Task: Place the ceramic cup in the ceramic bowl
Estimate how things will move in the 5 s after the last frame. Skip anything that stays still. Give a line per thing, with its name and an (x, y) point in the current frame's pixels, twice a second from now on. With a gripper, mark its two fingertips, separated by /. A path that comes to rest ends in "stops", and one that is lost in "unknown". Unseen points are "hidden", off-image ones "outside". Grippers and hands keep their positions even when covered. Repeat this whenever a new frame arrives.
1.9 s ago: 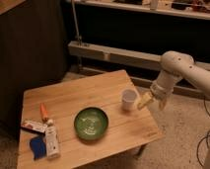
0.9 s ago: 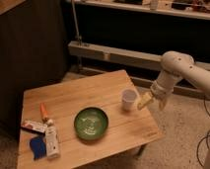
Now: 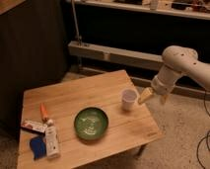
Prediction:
robot's right gripper: (139, 99)/(158, 98) (136, 79)/(157, 76) (137, 79)/(158, 76) (136, 87)/(157, 82) stops

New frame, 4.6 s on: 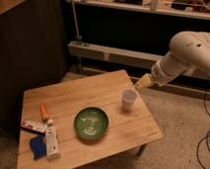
translucent white cup: (129, 100) (129, 100) (129, 100) (129, 100) (129, 100) (129, 100) (129, 100) (129, 100) (129, 100) (123, 98) (114, 95)
robot's right gripper: (136, 88)/(156, 83) (136, 88)/(156, 83) (134, 85)/(155, 81) (130, 84)/(150, 79) (133, 88)/(153, 84) (133, 87)/(151, 85) (132, 86)/(150, 84) (130, 90)/(147, 88) (127, 98)/(142, 96) (132, 98)/(135, 97) (124, 86)/(125, 86)

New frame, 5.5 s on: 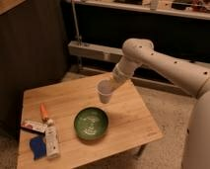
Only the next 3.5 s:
translucent white cup: (105, 91) (100, 103) (96, 114) (95, 117) (93, 117) (93, 117) (94, 119) (95, 119)
robot's right gripper: (108, 90)/(109, 89) (101, 103)/(102, 103) (99, 111)/(100, 110) (99, 111)/(100, 111) (94, 112)/(99, 109) (90, 115)/(102, 107) (89, 117)/(103, 107) (90, 113)/(104, 104)

